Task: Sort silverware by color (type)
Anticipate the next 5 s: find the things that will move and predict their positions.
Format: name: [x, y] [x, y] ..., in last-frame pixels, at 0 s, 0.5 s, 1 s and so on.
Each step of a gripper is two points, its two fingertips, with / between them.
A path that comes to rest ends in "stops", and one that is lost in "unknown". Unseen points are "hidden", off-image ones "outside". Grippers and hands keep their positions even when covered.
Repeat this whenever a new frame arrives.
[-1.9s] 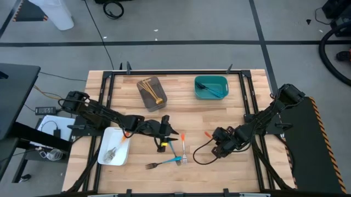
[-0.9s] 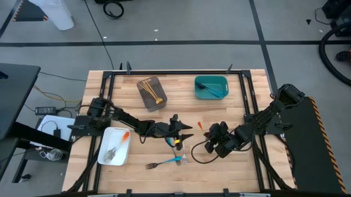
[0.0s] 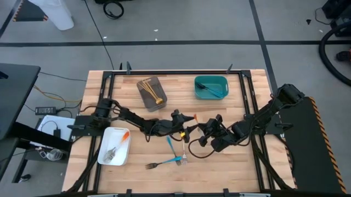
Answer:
orange-handled fork: [199, 127] [199, 126] [198, 125] [197, 125] [195, 128] [190, 130] [181, 132] hidden hidden hidden [120, 143]
robot's left gripper: [195, 118]/[198, 125] [196, 115]/[199, 120] [197, 115]/[198, 118] [200, 116]/[200, 116] [200, 121]/[200, 121] [198, 126]/[198, 127] [189, 130]/[189, 130] [173, 137]/[173, 137] [154, 142]/[154, 143] [136, 142]/[137, 142] [125, 141]/[125, 142]
robot's right gripper: [198, 124]/[198, 124] [197, 123]/[197, 122] [197, 121]/[197, 121] [196, 121]/[197, 120] [196, 130]/[198, 126] [199, 137]/[202, 132] [200, 137]/[202, 132] [200, 136]/[202, 131] [199, 130]/[202, 125] [199, 126]/[202, 121] [199, 126]/[202, 121]

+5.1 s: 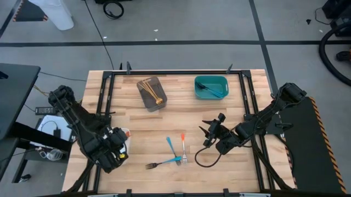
robot's left gripper: [124, 141]/[124, 142] [123, 139]/[123, 140] [117, 141]/[117, 141] [117, 144]/[118, 144] [114, 143]/[117, 145] [119, 144]/[122, 147] [127, 144]/[130, 147] [134, 144]/[137, 147] [140, 148]/[142, 151] [144, 152]/[147, 155] [157, 157]/[158, 161]

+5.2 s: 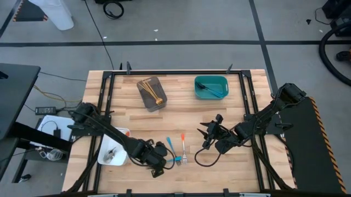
blue-handled fork: [163, 163] [163, 163] [163, 162] [163, 162] [163, 161] [162, 159] [163, 152] [165, 144] [169, 135] [174, 127] [186, 113]
robot's left gripper: [159, 158]/[160, 163] [160, 159]/[161, 164] [161, 161]/[162, 166] [161, 162]/[161, 164] [157, 161]/[157, 161] [157, 159]/[158, 160] [160, 153]/[160, 153] [162, 143]/[163, 144] [166, 135]/[166, 135] [171, 127]/[171, 127] [182, 114]/[182, 115]
robot's right gripper: [198, 129]/[200, 124] [198, 129]/[200, 124] [197, 130]/[200, 124] [197, 130]/[200, 125] [197, 130]/[200, 125] [197, 130]/[200, 125] [197, 130]/[200, 125] [197, 131]/[199, 125] [197, 131]/[199, 126] [198, 135]/[200, 130] [204, 141]/[205, 136]

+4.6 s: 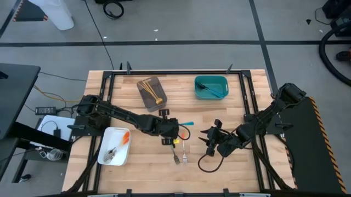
blue-handled fork: [175, 125] [188, 111] [190, 105] [193, 100] [194, 97] [196, 101] [200, 99] [201, 100] [202, 102] [203, 104] [202, 105]
robot's left gripper: [172, 125]/[172, 126] [185, 111]/[185, 111] [195, 96]/[195, 97] [197, 95]/[197, 96] [191, 96]/[191, 97] [191, 100]/[191, 101] [193, 100]/[193, 100] [196, 105]/[196, 105] [198, 106]/[198, 106] [199, 106]/[199, 108] [196, 103]/[196, 109]
robot's right gripper: [199, 137]/[201, 132] [205, 141]/[207, 136] [205, 136]/[208, 131] [204, 129]/[207, 125] [196, 123]/[198, 118] [196, 116]/[197, 108] [200, 106]/[200, 101] [200, 105]/[200, 101] [200, 104]/[200, 103] stops

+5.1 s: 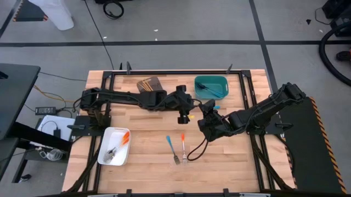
blue-handled fork: [202, 106] [206, 105] [206, 103] [209, 99] hidden hidden hidden hidden [212, 91] stops
robot's left gripper: [194, 101]/[194, 107] [188, 104]/[188, 110] [182, 110]/[182, 116] [177, 114]/[178, 119] [172, 117]/[173, 122] [170, 119]/[170, 124] stops
robot's right gripper: [199, 105]/[199, 105] [204, 104]/[204, 103] [205, 103]/[205, 103] [210, 99]/[210, 99] [213, 93]/[213, 93] [212, 89]/[212, 89] [211, 87]/[211, 87] [212, 86]/[212, 86] [211, 88]/[211, 88] [211, 87]/[211, 87] [212, 90]/[213, 88]

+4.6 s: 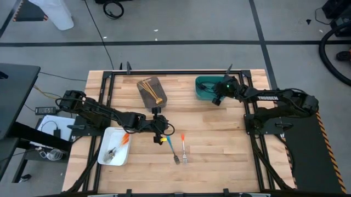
robot's left gripper: [168, 121]/[169, 126] [169, 123]/[169, 128] [169, 130]/[168, 135] [169, 134]/[168, 140] [170, 142]/[168, 147] [171, 146]/[169, 151] [171, 148]/[169, 153] [173, 151]/[170, 156] [172, 153]/[169, 158] [174, 150]/[170, 155] [174, 150]/[171, 154]
robot's right gripper: [212, 88]/[212, 88] [211, 90]/[213, 88] [210, 90]/[212, 87] [205, 95]/[206, 91] [201, 99]/[203, 96] [196, 111]/[197, 108] [194, 122]/[195, 118] [191, 132]/[192, 128] [194, 137]/[195, 133] [197, 138]/[197, 134] [198, 143]/[198, 139]

